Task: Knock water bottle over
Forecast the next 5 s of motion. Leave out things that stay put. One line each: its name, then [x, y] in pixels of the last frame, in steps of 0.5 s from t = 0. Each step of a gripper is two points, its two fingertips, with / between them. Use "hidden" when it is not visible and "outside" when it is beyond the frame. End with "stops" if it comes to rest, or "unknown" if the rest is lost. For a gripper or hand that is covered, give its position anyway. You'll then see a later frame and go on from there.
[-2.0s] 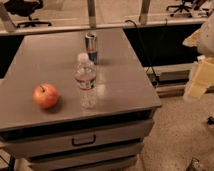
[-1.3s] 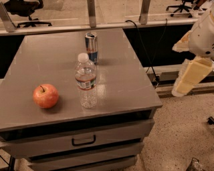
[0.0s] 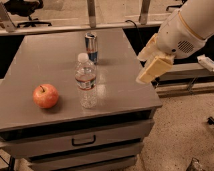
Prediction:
robot gripper with yellow fingers: [138, 81]/[138, 58] [127, 81]/[127, 49] [116, 81]/[115, 40] [103, 82]/[102, 34] [83, 86]/[85, 34] [74, 91]/[77, 37] [71, 96]/[74, 44] [74, 101]/[76, 51] [75, 107]/[76, 57] [74, 104]/[76, 65] [73, 101]/[75, 74]

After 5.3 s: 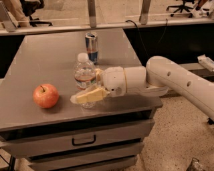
clear plastic water bottle: [85, 81] [95, 75] [104, 67] [111, 62] [118, 59] [120, 59] [116, 62] [109, 65] [101, 64] [93, 67] [90, 70]
robot gripper with yellow fingers: [72, 100]/[75, 79] [81, 90]/[83, 74] [93, 80]/[94, 67] [103, 77]/[102, 65] [111, 74]/[110, 63] [117, 76]/[115, 65] [117, 79]/[116, 68] [113, 83]/[112, 71] [105, 83]/[104, 70] [98, 85]/[98, 72] [95, 88]/[95, 75]

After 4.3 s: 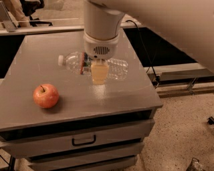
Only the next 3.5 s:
clear plastic water bottle: [94, 65] [91, 69] [94, 69] [102, 70] [108, 74] [108, 78] [108, 82] [108, 85]
robot gripper with yellow fingers: [99, 84]/[99, 71] [96, 87]/[96, 74] [100, 86]/[99, 74] [109, 85]/[107, 73] [116, 89]/[113, 77] [118, 97]/[113, 74] [119, 105]/[113, 71] [121, 111]/[112, 69]

